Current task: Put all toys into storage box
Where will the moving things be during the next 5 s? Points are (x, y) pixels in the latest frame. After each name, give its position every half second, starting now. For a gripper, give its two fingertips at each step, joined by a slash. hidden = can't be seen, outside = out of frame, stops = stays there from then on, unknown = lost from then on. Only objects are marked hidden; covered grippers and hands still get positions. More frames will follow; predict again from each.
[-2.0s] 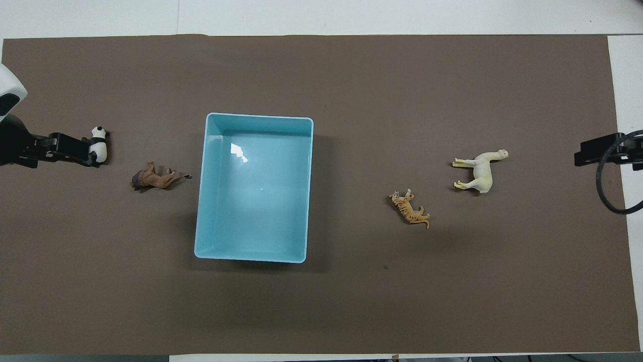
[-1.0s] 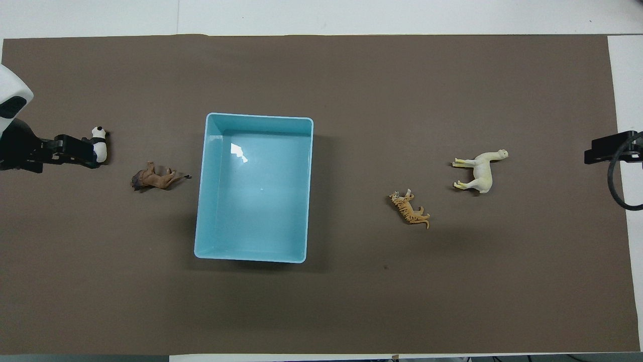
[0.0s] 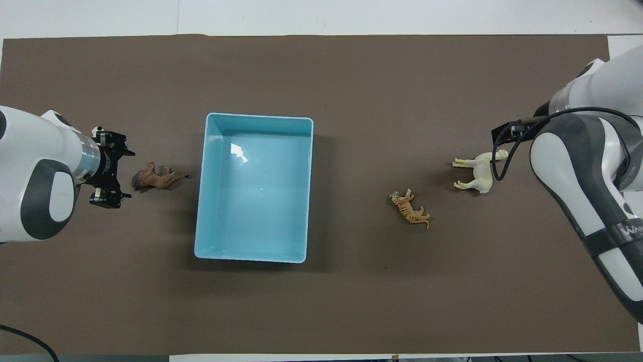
brown toy lion: (158, 178) (158, 178) (158, 178) (158, 178) (158, 178) (158, 177) (149, 162) (215, 175) (259, 200) (269, 208) (269, 208)
cream toy llama: (480, 171) (480, 171) (480, 171) (480, 171) (481, 171) (483, 170) (502, 158) (510, 137) (500, 135) (436, 140) hidden
robot's left gripper: (129, 154)/(126, 193) (138, 154)/(143, 190) (147, 160)/(153, 195) (155, 160)/(161, 194) (156, 163)/(161, 190) (156, 164)/(160, 184) (153, 154)/(154, 170) (214, 162)/(213, 180) (254, 185)/(250, 210) (209, 157)/(196, 196) (135, 149)/(105, 180)
robot's right gripper: (537, 139)/(496, 142) (526, 151)/(488, 153) (516, 155)/(479, 155) (505, 166)/(470, 166) (502, 169)/(468, 169) (494, 171)/(476, 171) (508, 159)/(492, 158) (518, 136)/(501, 134) (511, 136)/(494, 133) (451, 138)/(435, 130) (349, 153)/(334, 141)

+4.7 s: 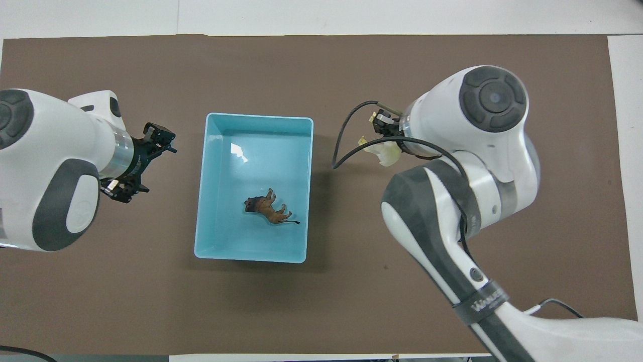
cream toy llama: (391, 143) hidden hidden (257, 180) stops
toy panda: hidden hidden (96, 147) (96, 147) (96, 147) (96, 146) (102, 135) (171, 136) (249, 161) (252, 170) (252, 168)
orange toy tiger: hidden hidden (409, 208) (409, 208) hidden hidden (409, 208) (409, 208) (409, 209) (412, 205) (420, 184)
robot's left gripper: (170, 149)/(145, 185) (105, 149)/(69, 173) (97, 149)/(57, 154) (105, 136)/(68, 135) (107, 142)/(72, 141) (106, 145)/(87, 146) (113, 126)/(93, 130) (209, 123)/(190, 135) (256, 156)/(233, 171) (214, 137)/(176, 165) (115, 167)/(64, 183)
robot's right gripper: (401, 146)/(386, 137) (314, 161)/(300, 148) (280, 168)/(268, 156) (317, 157)/(287, 129) (402, 144)/(361, 134) (423, 152)/(390, 170) (419, 181)/(390, 203) (422, 189)/(395, 211) (424, 191)/(398, 210) (416, 197)/(405, 205) (427, 179)/(415, 186)

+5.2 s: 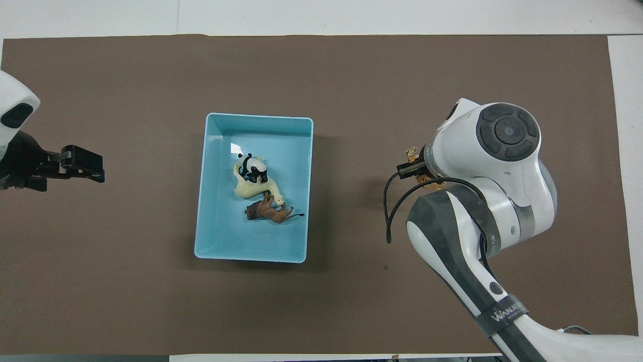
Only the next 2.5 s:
orange toy tiger: (424, 169) (401, 160) (278, 168) hidden (292, 158) (292, 158)
robot's left gripper: (98, 175)/(44, 184) (94, 177)/(41, 182) (98, 177)/(46, 177) (99, 175)/(46, 173) (107, 174)/(54, 170) (105, 172)/(51, 168)
robot's right gripper: (427, 165)/(412, 169) (382, 149)/(367, 146) (281, 161)/(266, 156) (309, 166)/(270, 155) (456, 128)/(404, 128) (634, 137)/(572, 134)

